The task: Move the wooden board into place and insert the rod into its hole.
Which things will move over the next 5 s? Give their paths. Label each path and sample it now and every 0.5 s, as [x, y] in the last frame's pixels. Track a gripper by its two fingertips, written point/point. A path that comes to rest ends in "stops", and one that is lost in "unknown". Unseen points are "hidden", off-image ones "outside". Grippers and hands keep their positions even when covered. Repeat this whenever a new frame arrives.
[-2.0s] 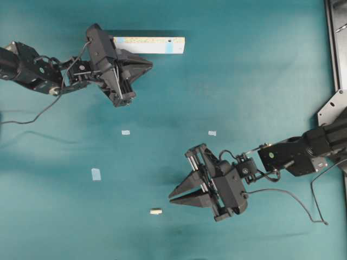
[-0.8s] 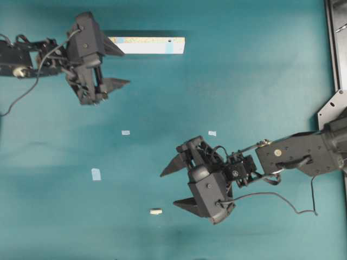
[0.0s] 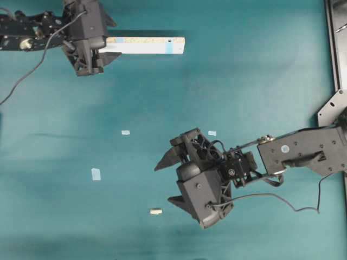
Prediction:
white wooden board: [138, 45] [138, 45] [138, 46] [142, 46] [146, 47] [165, 65] [201, 91] [227, 111] [238, 127] [240, 131] [240, 127]
robot's left gripper: [115, 22]/[122, 58] [121, 25]/[127, 59] [123, 30]/[129, 62] [128, 36]/[129, 45] [133, 41]/[134, 50] [149, 62]/[151, 72] [185, 92]/[186, 102] [215, 108]/[216, 118] [221, 127]/[222, 137] [220, 130]/[220, 139] [224, 122]/[224, 132]
robot's right gripper: [172, 209]/[157, 168] [169, 209]/[154, 167] [170, 208]/[156, 165] [172, 207]/[159, 164] [173, 206]/[160, 162] [178, 200]/[165, 151] [186, 195]/[173, 143] [189, 194]/[175, 142] stops

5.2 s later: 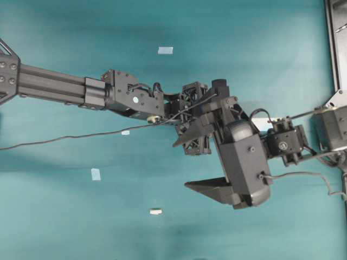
white wooden board: [240, 125] [242, 133] [232, 133] stops
robot's left gripper: [224, 121]/[225, 131] [224, 122]/[225, 143] [205, 117]/[206, 139] [192, 119]/[193, 141] [190, 124]/[191, 145] stops
robot's right gripper: [190, 193]/[177, 143] [191, 192]/[178, 142] [193, 192]/[180, 142] [194, 194]/[184, 147] [175, 210]/[175, 170] [154, 226]/[153, 188] [150, 230]/[151, 193] [147, 234]/[150, 199] [148, 228]/[150, 203] [147, 227]/[149, 202] [147, 220]/[149, 207]

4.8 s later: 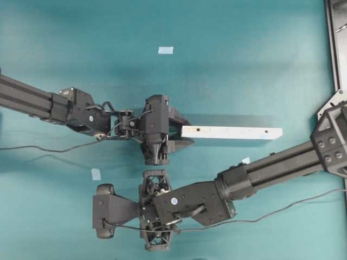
short wooden rod: hidden hidden hidden hidden hidden [168, 138] [178, 133] [196, 124] [212, 115] [200, 122] [193, 126]
robot's left gripper: [190, 122]/[191, 143] [190, 122]/[191, 142] [190, 122]/[191, 142] [190, 122]/[191, 142] [190, 122]/[191, 142] [190, 122]/[191, 142] [191, 122]/[191, 142] [195, 119]/[196, 138] [196, 126]/[197, 136] stops
robot's right gripper: [147, 226]/[149, 203] [149, 218]/[149, 211] [148, 216]/[149, 211] [132, 201]/[133, 196] [128, 188]/[128, 183] [149, 156]/[149, 151] [202, 127]/[202, 122] [217, 124]/[217, 119] [214, 117]/[213, 113] [197, 129]/[196, 125] [196, 128]/[196, 124]

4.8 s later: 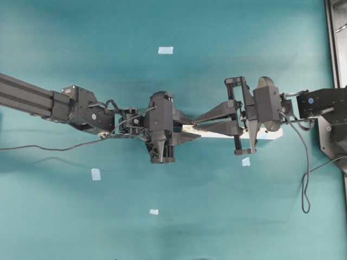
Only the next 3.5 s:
robot's right gripper: [196, 127]/[196, 122] [196, 129]/[196, 125] [196, 129]/[195, 125] [201, 130]/[200, 126] [201, 131]/[200, 127] [204, 130]/[204, 126] [202, 139]/[203, 115] [203, 134]/[202, 108]

